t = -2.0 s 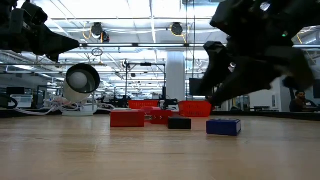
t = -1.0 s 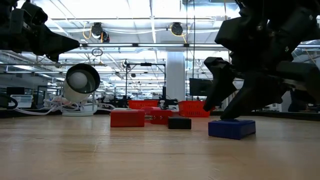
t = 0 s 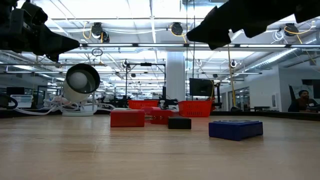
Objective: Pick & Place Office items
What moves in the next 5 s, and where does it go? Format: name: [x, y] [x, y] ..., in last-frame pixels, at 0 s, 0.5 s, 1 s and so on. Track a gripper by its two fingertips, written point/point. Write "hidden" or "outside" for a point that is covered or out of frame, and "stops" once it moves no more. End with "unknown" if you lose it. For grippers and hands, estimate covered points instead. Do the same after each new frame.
blue box: [236, 130] [236, 130] [236, 130] [234, 129] [222, 123] [211, 117] [202, 113] [198, 113] [198, 114] [202, 92] [221, 78]
robot's right gripper: [209, 21]/[192, 35] [251, 72]/[214, 75] [261, 123]/[224, 116] [268, 135]/[232, 128] [265, 135]/[237, 129] [239, 118]/[218, 116] [219, 113]/[207, 114] [207, 112]/[200, 114] [211, 113]/[203, 115] [216, 92]/[209, 96] [230, 77]/[224, 82]

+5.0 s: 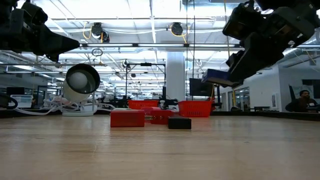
blue box: [221, 78] [233, 74] [240, 75] [240, 76] [236, 77] [231, 79] [226, 81] [224, 81] [224, 77] [223, 80] [221, 75]
robot's right gripper: [230, 77]/[224, 82] [242, 72]/[235, 78] [246, 73]/[240, 78] [246, 76]/[241, 81] [240, 76]/[237, 80] [234, 77]/[234, 81] [229, 80]/[231, 83] [227, 80]/[230, 83] [224, 76]/[228, 79] [224, 79]/[228, 82] [222, 79]/[226, 81]

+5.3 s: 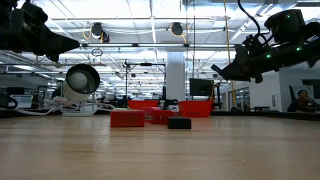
blue box: [220, 71] [215, 69] [202, 71] [194, 83] [192, 89] [194, 94] [195, 97] [194, 98] [194, 98] hidden hidden
robot's right gripper: [220, 72]/[224, 75] [215, 70]/[219, 72] [202, 72]/[206, 74] [195, 83]/[200, 84] [194, 89]/[199, 90] [197, 95]/[202, 95] [198, 97]/[203, 97] [199, 98]/[203, 98] [199, 98]/[203, 98] [198, 98]/[204, 98] [195, 95]/[201, 95]

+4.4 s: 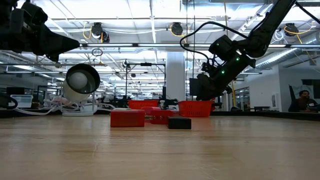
robot's right gripper: [198, 98]/[204, 98] [197, 97]/[203, 98] [187, 88]/[192, 89] [181, 83]/[184, 85] [185, 76]/[183, 79] [199, 66]/[192, 72] [213, 59]/[201, 67] [204, 62]/[196, 68] [194, 108]/[185, 103] [191, 124]/[184, 116] [188, 132]/[182, 123]

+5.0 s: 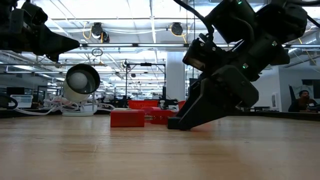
robot's right gripper: [188, 132]/[182, 123] [187, 132]/[183, 124] [186, 131]/[184, 125] [182, 126]/[179, 121] [183, 127]/[180, 122] [182, 127]/[180, 122] [182, 126]/[180, 122] [182, 126]/[180, 122] [182, 126]/[180, 122] [183, 126]/[180, 122] [185, 122]/[181, 120]

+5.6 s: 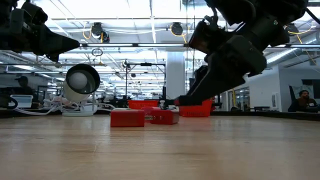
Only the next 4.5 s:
small black box: [188, 101] [204, 79] [225, 65] [240, 58] [253, 53] [247, 59] [240, 65] [233, 70] [229, 74] [229, 76]
robot's right gripper: [192, 100]/[186, 102] [206, 75]/[197, 82] [231, 58]/[219, 70] [248, 51]/[234, 66] [262, 40]/[243, 59] [253, 48]/[240, 63] [235, 58]/[230, 69] [227, 64]/[227, 73] [224, 69]/[227, 75] [225, 72]/[230, 78]

